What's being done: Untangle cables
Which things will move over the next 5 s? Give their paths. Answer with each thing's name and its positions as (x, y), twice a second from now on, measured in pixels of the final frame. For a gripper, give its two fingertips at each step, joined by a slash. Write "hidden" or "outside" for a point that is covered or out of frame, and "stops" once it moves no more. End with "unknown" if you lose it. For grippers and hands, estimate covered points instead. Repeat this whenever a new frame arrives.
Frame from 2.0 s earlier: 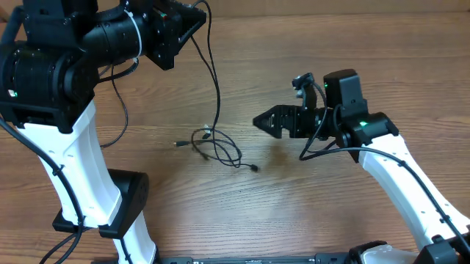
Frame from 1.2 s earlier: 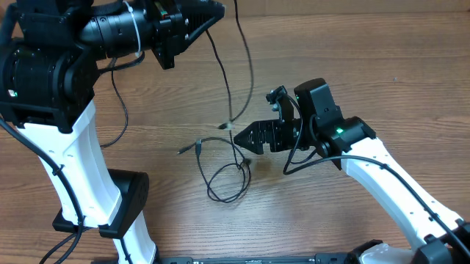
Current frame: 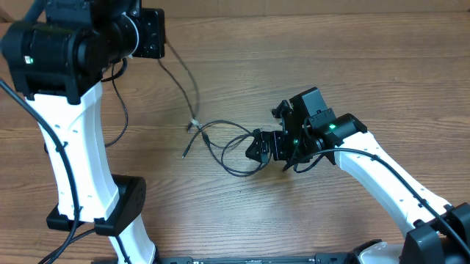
black cable with white tag: (192, 99) (128, 84) (61, 113) (46, 104) (87, 113) stops
plain black USB cable: (228, 148) (222, 144) (218, 151) (230, 155) (230, 155) (230, 155) (230, 155) (230, 155) (230, 154) (227, 150) (228, 145)
robot's left gripper: (160, 29)/(160, 29) (19, 27)/(19, 27) outside outside (2, 56)/(34, 32) (136, 65)/(166, 60) (226, 132)/(251, 141) (242, 161)/(260, 175) (239, 164)/(254, 177) (237, 161)/(251, 173) (236, 168)/(236, 168)
robot's right gripper: (249, 154)/(277, 155) (255, 153)/(285, 153) (255, 153)/(285, 153) (255, 153)/(285, 153) (259, 154)/(291, 156) (305, 153)/(338, 169) (312, 151)/(344, 169) stops

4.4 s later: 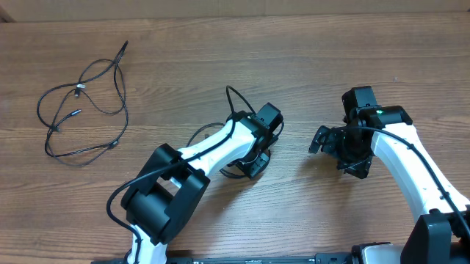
plain black USB cable: (228, 151) (224, 147) (245, 135) (245, 123) (230, 112) (208, 108) (151, 123) (73, 110) (79, 144) stops
robot's left gripper: (238, 160)/(252, 172) (238, 169)/(238, 169) (255, 128)/(256, 128) (271, 122)/(271, 122) (248, 79)/(249, 79) (186, 56)/(186, 56) (63, 26)/(63, 26) outside outside/(32, 32) (97, 91)/(137, 76) (126, 151)/(166, 140)
robot's right gripper: (312, 151)/(344, 169) (312, 152)/(344, 169) (292, 143)/(320, 157) (272, 131)/(297, 141) (265, 150)/(295, 157) (268, 152)/(298, 159) (271, 153)/(301, 160) (270, 152)/(301, 160) (270, 151)/(300, 158) (284, 133)/(313, 144) (320, 162)/(353, 176)

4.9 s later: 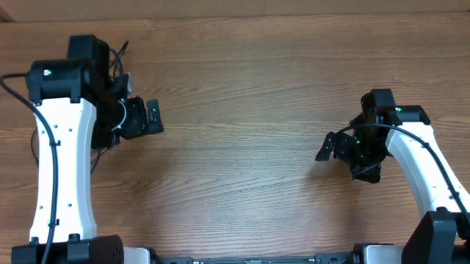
robot's left gripper: (123, 142)/(163, 130) (120, 163)/(162, 155) (103, 189)/(149, 182) (104, 198)/(151, 190) stops
robot's right gripper: (319, 160)/(351, 176) (327, 161)/(360, 173) (339, 157)/(375, 164) (339, 157)/(375, 164) (348, 146)/(388, 149) (356, 150)/(405, 142) (346, 144)/(393, 134) (335, 146)/(378, 137) (328, 152)/(367, 144) stops

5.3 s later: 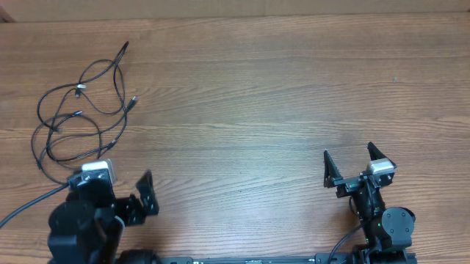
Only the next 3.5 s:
robot's left gripper: (104, 177)/(149, 170) (129, 146)/(170, 150) (134, 152)/(172, 155) stops

